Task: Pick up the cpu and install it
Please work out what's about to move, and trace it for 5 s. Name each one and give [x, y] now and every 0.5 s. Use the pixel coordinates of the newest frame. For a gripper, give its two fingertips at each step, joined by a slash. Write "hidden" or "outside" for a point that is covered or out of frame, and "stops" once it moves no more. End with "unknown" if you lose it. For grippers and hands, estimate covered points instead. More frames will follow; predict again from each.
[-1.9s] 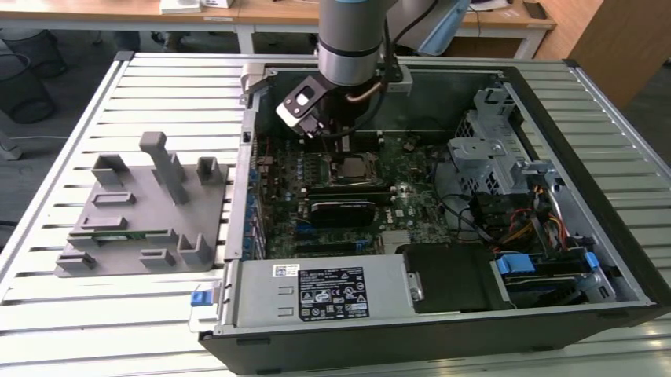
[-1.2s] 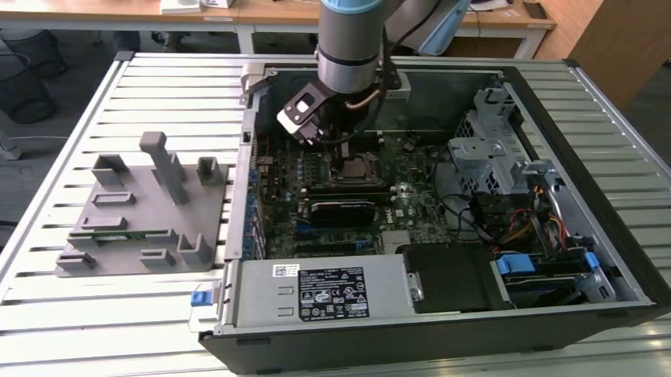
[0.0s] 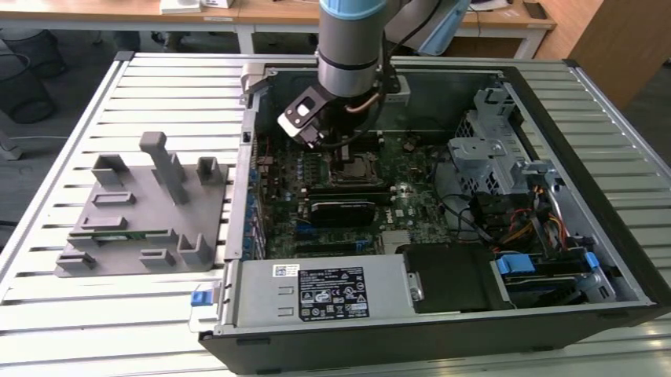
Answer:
gripper: [337, 171]/[337, 171] [337, 167]/[337, 167] [347, 167]/[347, 166] [351, 167]/[351, 166] [353, 166]/[353, 166] [353, 166]/[353, 166] [354, 163]/[354, 162] [355, 157]/[355, 157] [356, 150]/[356, 149] [357, 141]/[357, 141] [358, 133]/[358, 133]

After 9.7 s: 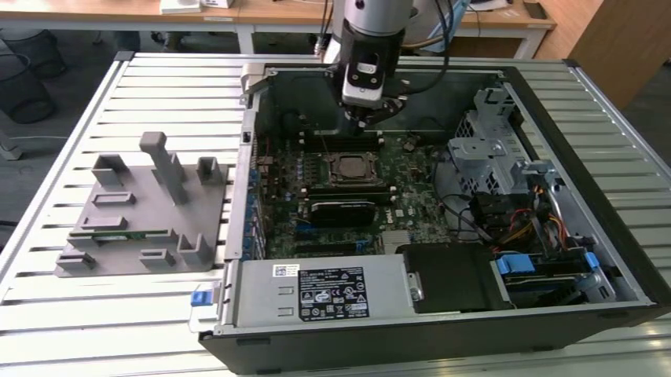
gripper: [355, 138]/[355, 138] [355, 139]/[354, 138] [354, 140]/[354, 140] [354, 141]/[354, 141] [354, 141]/[354, 141] [354, 142]/[354, 142] [354, 142]/[354, 142] [354, 142]/[354, 142] [353, 143]/[353, 143] [343, 143]/[342, 143] [332, 143]/[332, 143]

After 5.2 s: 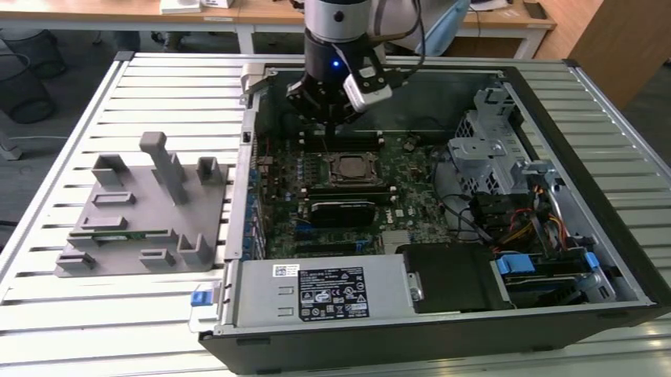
gripper: [329, 143]/[329, 143] [324, 144]/[323, 144] [321, 145]/[321, 145] [317, 141]/[317, 141] [312, 140]/[312, 140] [311, 138]/[311, 138] [311, 136]/[311, 136] [311, 135]/[311, 135] [312, 134]/[311, 134] [315, 133]/[315, 133] [323, 133]/[322, 133]

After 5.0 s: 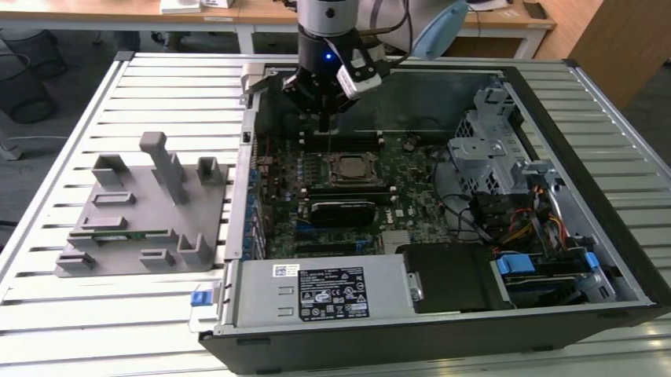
thin metal CPU socket lever: [329, 142] [335, 143] [341, 145] [347, 146] stops
gripper: [323, 133]/[322, 133] [329, 133]/[329, 133] [332, 134]/[332, 134] [333, 135]/[333, 135] [334, 137]/[333, 138] [334, 139]/[334, 139] [334, 141]/[334, 141] [335, 142]/[334, 142] [335, 143]/[335, 143] [340, 146]/[339, 146] [344, 147]/[344, 147]

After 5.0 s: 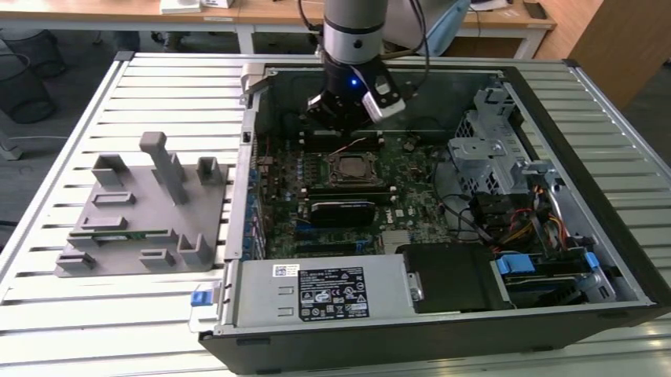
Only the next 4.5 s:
gripper: [344, 147]/[344, 147] [344, 146]/[344, 146] [345, 145]/[344, 145] [348, 145]/[347, 145] [351, 145]/[350, 145] [354, 145]/[353, 145] [356, 146]/[356, 146] [358, 148]/[358, 148] stops

